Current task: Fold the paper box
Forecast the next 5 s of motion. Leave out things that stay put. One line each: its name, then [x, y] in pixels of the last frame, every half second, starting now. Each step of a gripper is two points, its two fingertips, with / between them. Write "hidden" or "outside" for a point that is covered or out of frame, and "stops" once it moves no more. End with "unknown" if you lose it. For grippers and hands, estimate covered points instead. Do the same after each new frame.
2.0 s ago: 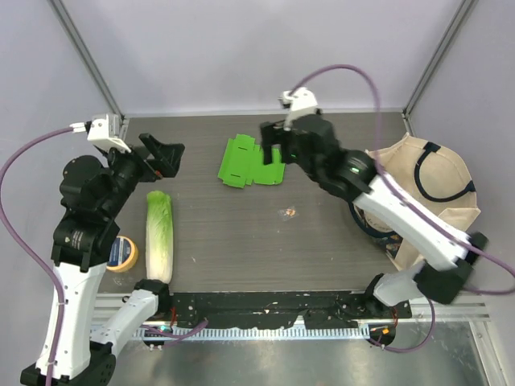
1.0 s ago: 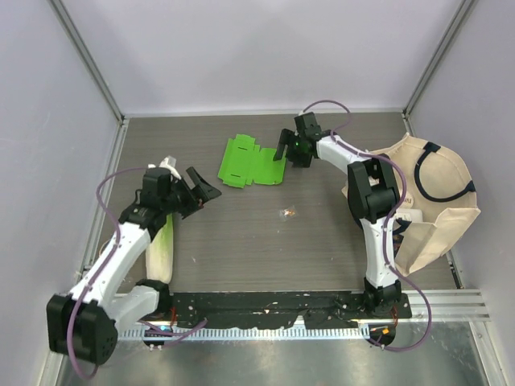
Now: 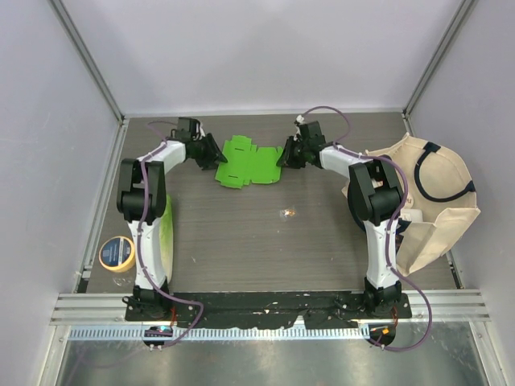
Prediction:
green paper box: [248, 163] [246, 175] [238, 197] [244, 195] [250, 197] [257, 199] [256, 201] [254, 205] [254, 211] [253, 215] [248, 209]
robot's left gripper: [220, 166]/[227, 161] [224, 186]/[224, 186] [212, 198]/[212, 198] [217, 191]/[217, 191] [227, 199]/[227, 199] [201, 198]/[217, 198] [221, 195]/[227, 195] [226, 194]/[226, 194] [228, 203]/[228, 203] [210, 179]/[219, 183] [232, 174]/[243, 177]
robot's right gripper: [277, 165]/[281, 166] [278, 158]/[298, 157] [270, 180]/[288, 170] [246, 176]/[255, 160] [246, 188]/[247, 181] [263, 181]/[263, 181] [270, 174]/[270, 174] [270, 164]/[278, 159] [252, 194]/[254, 187] [254, 197]/[254, 196] [252, 189]/[253, 188]

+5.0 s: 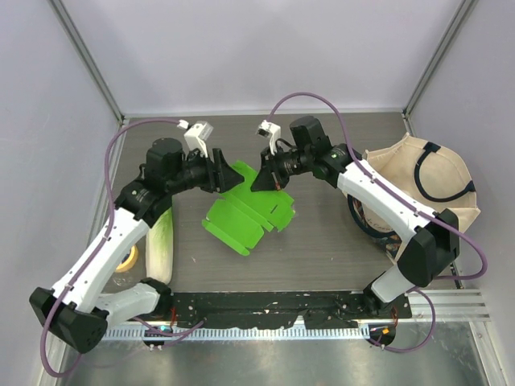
green paper box: [248, 209] [247, 212] [246, 214] [245, 211] [243, 205] [244, 204] [246, 205] [256, 210] [254, 229] [254, 235] [254, 236]
robot's left gripper: [232, 174]/[243, 177] [235, 160]/[247, 163] [245, 166]/[251, 167] [232, 171]/[244, 173] [210, 182]/[230, 184] [221, 182]/[237, 184] [229, 186]/[238, 187] [216, 178]/[229, 179] [226, 196]/[235, 196] [232, 199]/[240, 201] [238, 199]/[241, 200]
robot's right gripper: [252, 189]/[253, 188] [252, 190]/[252, 190] [251, 190]/[252, 190] [252, 187]/[252, 187] [255, 185]/[255, 184] [255, 184]/[255, 184] [254, 185]/[255, 185] [262, 191]/[262, 191] [252, 215]/[253, 215] stops

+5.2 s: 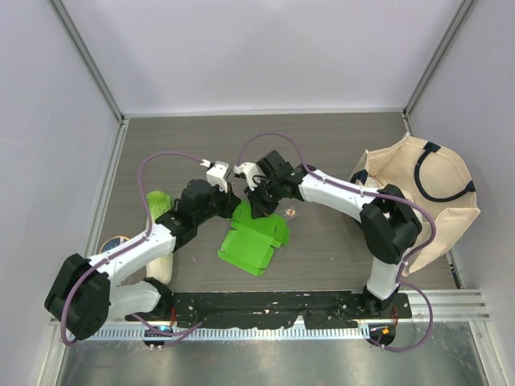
green paper box: [253, 236] [248, 240] [248, 243] [248, 244] [247, 243] [245, 240] [243, 234] [242, 232] [242, 231] [250, 236] [252, 232]
robot's left gripper: [240, 199]/[240, 199] [228, 202]/[228, 202] [221, 194]/[233, 195] [226, 210]/[238, 210] [229, 215]/[232, 215] [227, 211]/[227, 211] [220, 204]/[220, 204] [218, 204]/[219, 204] [219, 203]/[219, 203] [211, 206]/[224, 206] [216, 221]/[222, 220]
robot's right gripper: [254, 217]/[254, 216] [255, 187]/[276, 188] [252, 187]/[270, 195] [269, 192]/[286, 200] [265, 191]/[279, 198] [250, 199]/[260, 214] [243, 200]/[250, 215] [240, 196]/[245, 210] [241, 201]/[243, 205] [241, 207]/[241, 207] [245, 200]/[245, 200]

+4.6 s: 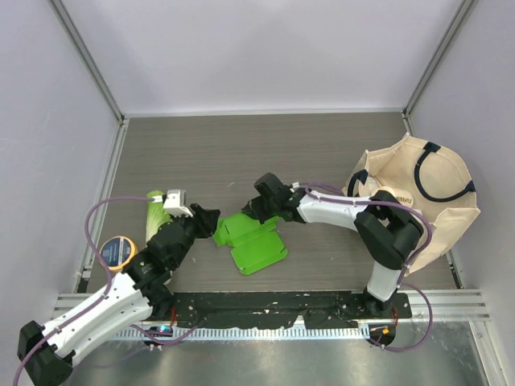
green paper box: [253, 240] [252, 229] [251, 220] [252, 221] [252, 221] [250, 221] [252, 222] stops
robot's left gripper: [211, 210]/[219, 210] [218, 218]/[222, 218] [216, 215]/[220, 214] [219, 214]/[220, 214] [223, 214]/[224, 214] [209, 222]/[222, 220] [198, 223]/[210, 220] [203, 225]/[213, 222] [221, 220]/[226, 219] [220, 222]/[229, 222] [221, 220]/[231, 220]
robot's right gripper: [244, 211]/[244, 211] [243, 194]/[243, 194] [243, 196]/[243, 196] [244, 200]/[244, 200] stops

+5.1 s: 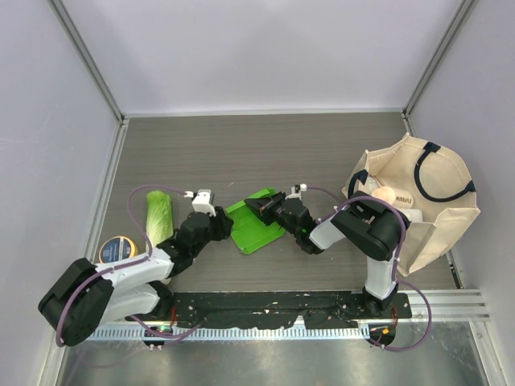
green paper box: [255, 221] [254, 222] [252, 222] [249, 224] [246, 227] stops
robot's left gripper: [222, 220]/[232, 220] [226, 216]/[234, 217] [227, 212]/[231, 212] [225, 206]/[225, 206] [214, 223]/[228, 222] [215, 219]/[227, 219] [219, 216]/[226, 216] [221, 211]/[222, 211] stops
robot's right gripper: [245, 202]/[245, 202] [245, 203]/[245, 203] [246, 201]/[246, 201] [245, 203]/[245, 203] [242, 208]/[242, 208] [242, 208]/[243, 208] [242, 208]/[242, 208] [246, 206]/[249, 212] [261, 199]/[276, 199] [256, 206]/[268, 206] [251, 210]/[261, 212]

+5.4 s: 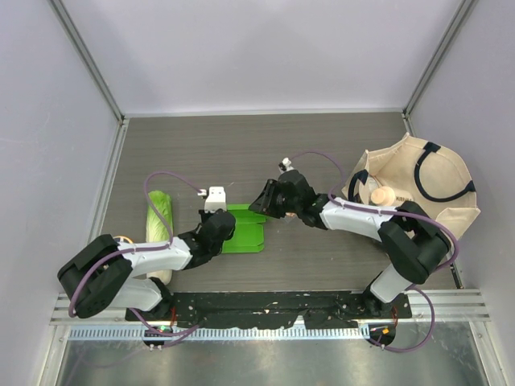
robot's right gripper: [250, 208]/[256, 211] [255, 210]/[256, 210] [271, 220]/[272, 220] [272, 222]/[272, 222] [269, 220]/[269, 220] [259, 218]/[259, 218] [253, 219]/[253, 219] [262, 223]/[268, 221] [266, 212]/[275, 205] [265, 214]/[265, 213] [259, 215]/[259, 215]

